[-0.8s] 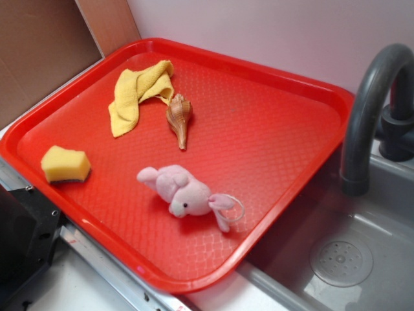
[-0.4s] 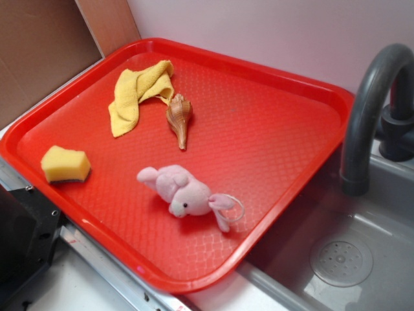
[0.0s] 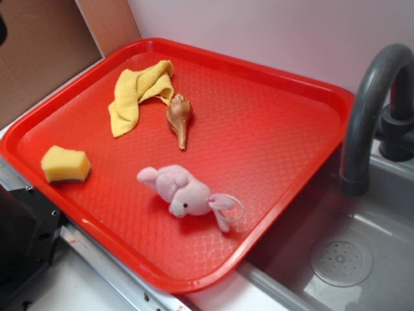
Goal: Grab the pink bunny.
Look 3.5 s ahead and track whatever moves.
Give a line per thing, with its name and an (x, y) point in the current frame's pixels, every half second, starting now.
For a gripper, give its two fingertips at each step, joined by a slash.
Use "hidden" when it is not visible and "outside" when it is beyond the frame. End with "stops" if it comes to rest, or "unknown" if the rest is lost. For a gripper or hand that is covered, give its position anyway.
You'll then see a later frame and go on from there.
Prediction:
pink plush bunny: (185, 193) (185, 193) (185, 193) (185, 193) (185, 194) (187, 197) (188, 200) (149, 122)
robot's right gripper: outside/(5, 39) (57, 29)/(33, 60) (132, 74)/(102, 116) (163, 133)/(134, 176) (175, 163)/(156, 206) (190, 187)/(169, 230) (184, 195)/(173, 222) (121, 111)/(125, 129)

